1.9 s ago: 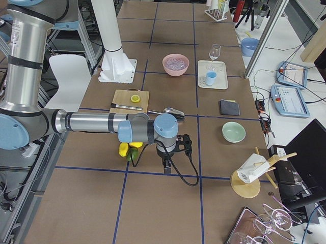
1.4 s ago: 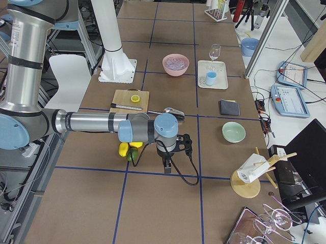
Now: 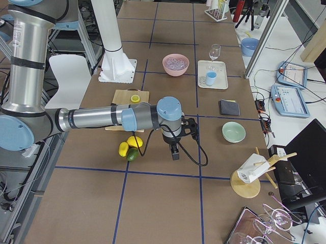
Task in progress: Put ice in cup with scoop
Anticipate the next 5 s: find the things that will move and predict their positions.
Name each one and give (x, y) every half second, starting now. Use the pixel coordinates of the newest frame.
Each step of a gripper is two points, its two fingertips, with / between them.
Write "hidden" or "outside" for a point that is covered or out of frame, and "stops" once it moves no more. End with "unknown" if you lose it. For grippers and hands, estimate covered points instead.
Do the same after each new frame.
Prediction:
robot's left gripper: outside outside outside (197, 5)/(190, 8) (193, 22)/(184, 23) (188, 38)/(178, 38) (185, 50)/(175, 50) (185, 56)/(174, 57) (184, 59)/(174, 60) stops
robot's right gripper: (172, 140)/(175, 157) (172, 140)/(176, 157) (172, 139)/(176, 156) (172, 138)/(176, 154) (173, 137)/(177, 154) (175, 133)/(179, 148) (177, 127)/(181, 142) (179, 119)/(181, 133) (177, 111)/(180, 124) (177, 103)/(177, 116) (166, 97)/(165, 109)

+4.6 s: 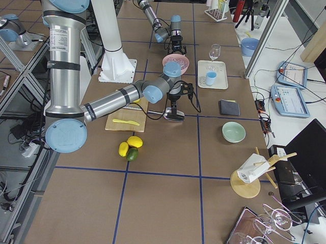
metal scoop: (170, 114) (170, 114) (170, 114) (171, 113) (172, 111) (173, 109) (174, 103) (175, 94) (175, 81) (174, 73) (172, 67)
robot's right gripper: (176, 102)/(176, 114) (165, 98)/(163, 109) (156, 103)/(154, 113) (153, 107)/(151, 116) (152, 110)/(151, 116) (152, 111)/(152, 113) (157, 105)/(157, 107) (160, 100)/(161, 102) (161, 90)/(163, 92) (159, 75)/(161, 77) (157, 70)/(159, 72)

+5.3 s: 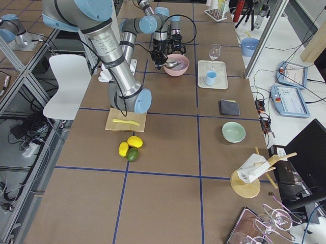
robot's right gripper: (156, 69)/(159, 70) (158, 64)/(160, 65) (159, 59)/(161, 60) (159, 60)/(161, 61) (159, 61)/(162, 62) (161, 62)/(163, 63) (162, 64)/(165, 65) (163, 68)/(166, 69) (164, 71)/(167, 72) (163, 76)/(166, 76) (164, 77)/(166, 77)

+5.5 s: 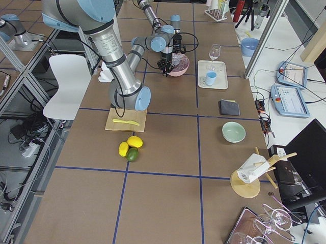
metal scoop: (174, 63) (177, 60) (180, 58) (184, 57) (191, 59) (197, 62) (200, 64) (201, 67) stops
clear ice cubes: (176, 59) (180, 58) (183, 56) (187, 55) (194, 58) (201, 60) (205, 63) (206, 67) (208, 70) (210, 72) (211, 74)
robot's right gripper: (164, 76)/(167, 76) (164, 72)/(166, 73) (165, 68)/(168, 69) (168, 66)/(169, 67) (173, 65)/(174, 67) (181, 67)/(183, 69) (186, 70)/(188, 72) (187, 72)/(189, 73) (188, 70)/(191, 71) stops

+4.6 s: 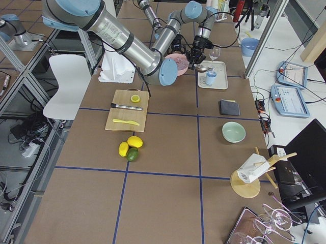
metal scoop: (202, 69) (203, 68) (203, 67) (204, 66) (204, 65) (205, 64) (204, 64) (206, 64) (209, 68) (208, 78) (201, 92)
robot's right gripper: (189, 69)/(192, 70) (189, 69)/(192, 70) (189, 69)/(192, 70) (195, 67)/(198, 68) (195, 66)/(198, 67) (195, 65)/(198, 66) (194, 66)/(197, 67) (195, 66)/(198, 67) (196, 67)/(199, 68) (196, 80)/(199, 82) (181, 93)/(183, 96)

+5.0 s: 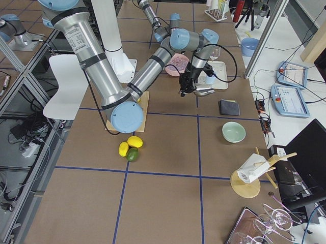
metal scoop: (201, 91) (195, 101) (189, 111) (182, 115) (175, 116) stops
robot's right gripper: (182, 93)/(183, 96) (173, 102)/(174, 105) (167, 113)/(167, 116) (160, 115)/(160, 118) (154, 115)/(153, 117) (153, 117)/(153, 119) (154, 115)/(154, 117) (157, 108)/(156, 117) (167, 102)/(166, 114) (177, 109)/(179, 121) (176, 126)/(181, 140)

